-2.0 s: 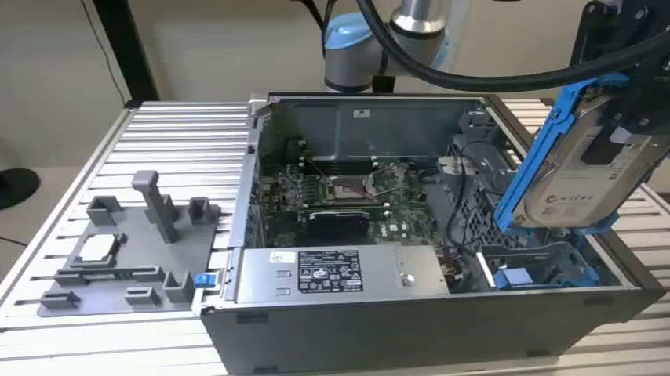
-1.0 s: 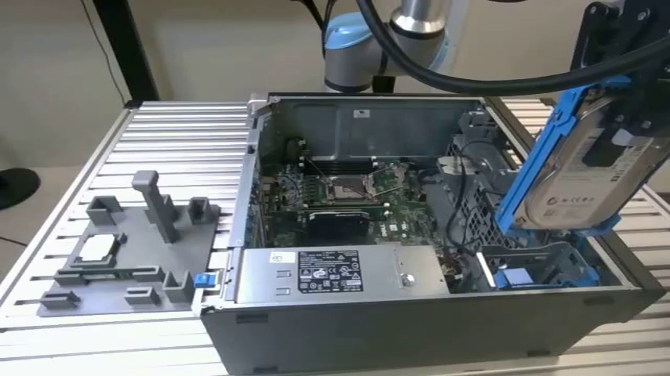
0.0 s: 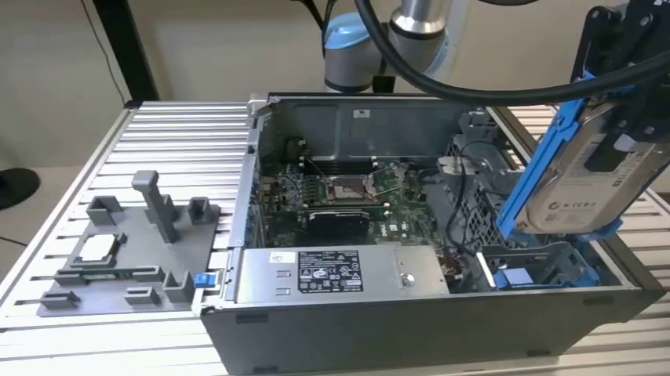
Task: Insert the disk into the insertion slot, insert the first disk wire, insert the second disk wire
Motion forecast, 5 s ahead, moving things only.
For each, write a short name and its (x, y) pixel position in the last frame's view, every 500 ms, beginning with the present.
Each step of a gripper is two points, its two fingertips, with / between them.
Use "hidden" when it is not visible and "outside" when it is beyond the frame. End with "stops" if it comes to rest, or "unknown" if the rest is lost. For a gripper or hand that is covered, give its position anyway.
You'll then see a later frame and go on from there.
hard disk in blue caddy: (588, 169) (587, 173) (585, 178) (582, 183) (579, 187) (579, 190) (579, 192) (579, 194) (578, 196) (573, 202) (568, 207)
gripper: (588, 155)/(588, 155) (587, 158)/(587, 158) (584, 163)/(584, 163) (580, 169)/(580, 169) (578, 175)/(578, 175) (576, 179)/(576, 179) (576, 180)/(576, 180) (576, 181)/(576, 181) (577, 185)/(577, 185) (573, 192)/(573, 192) (569, 196)/(569, 196)

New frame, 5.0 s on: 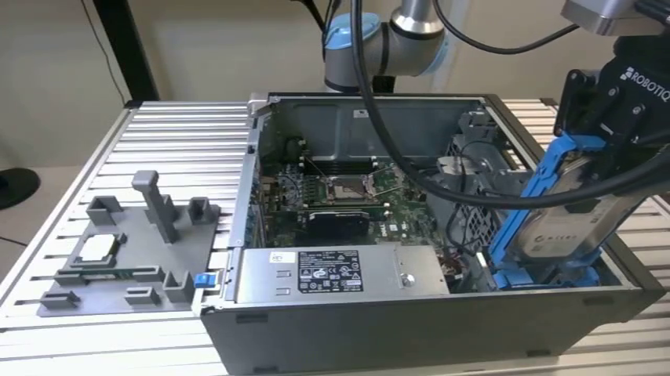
hard disk in blue caddy: (568, 207) (566, 208) (564, 209) (561, 210) (560, 211) (559, 212) (558, 213) (557, 214) (554, 219) (551, 224) (548, 229)
gripper: (569, 196)/(569, 196) (567, 196)/(567, 196) (563, 197)/(563, 197) (560, 198)/(560, 198) (558, 201)/(558, 201) (557, 202)/(557, 202) (557, 202)/(557, 202) (556, 203)/(556, 203) (553, 207)/(553, 207) (549, 213)/(549, 213) (545, 219)/(545, 219)

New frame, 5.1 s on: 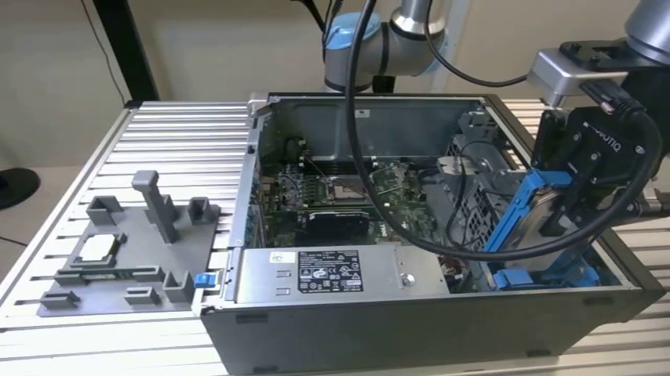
hard disk in blue caddy: (548, 230) (535, 250) (522, 270) stops
gripper: (544, 220)/(544, 220) (541, 224)/(541, 224) (529, 182)/(574, 246) (535, 171)/(581, 235) (532, 164)/(577, 226) (529, 164)/(572, 224) (525, 168)/(567, 228) stops

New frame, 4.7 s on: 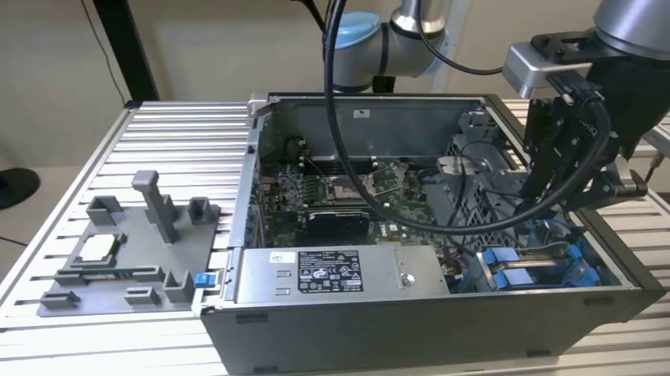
gripper: (523, 168)/(564, 228) (521, 168)/(560, 229) (520, 168)/(559, 229) (520, 168)/(560, 229) (521, 168)/(560, 228) (534, 203)/(534, 203) (534, 203)/(534, 203) (535, 204)/(535, 204) (540, 208)/(540, 208) (546, 213)/(546, 213) (550, 218)/(550, 218)

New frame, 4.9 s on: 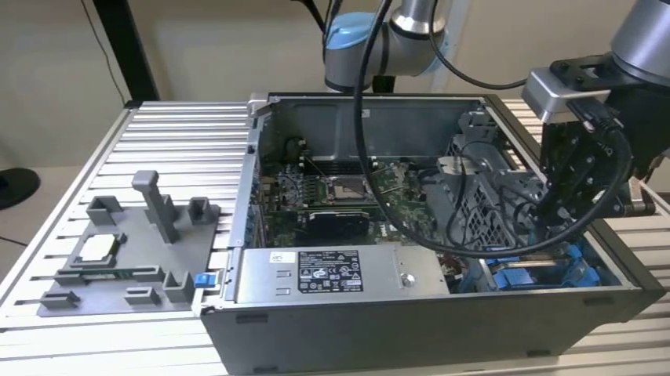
gripper: (549, 217)/(549, 217) (550, 221)/(550, 221) (550, 226)/(550, 226) (551, 230)/(551, 230) (551, 230)/(551, 230) (552, 231)/(552, 231) (552, 232)/(552, 232) (552, 235)/(552, 235) (553, 238)/(553, 238) stops

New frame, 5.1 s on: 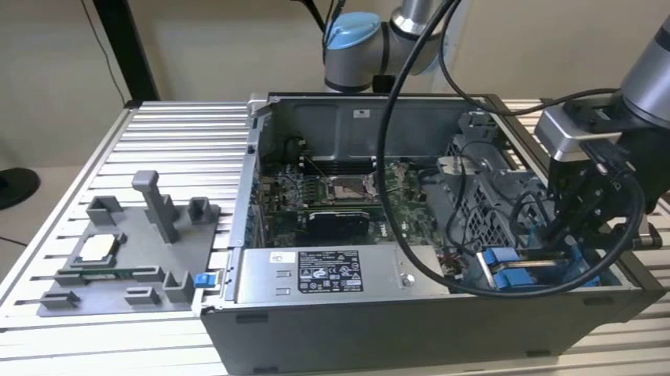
gripper: (556, 241)/(556, 241) (555, 241)/(555, 241) (555, 241)/(555, 241) (555, 242)/(555, 242) (555, 243)/(555, 243) (554, 244)/(554, 244) (552, 247)/(552, 247) (550, 249)/(550, 249) (538, 214)/(575, 276) (541, 210)/(578, 273) (544, 205)/(582, 267)

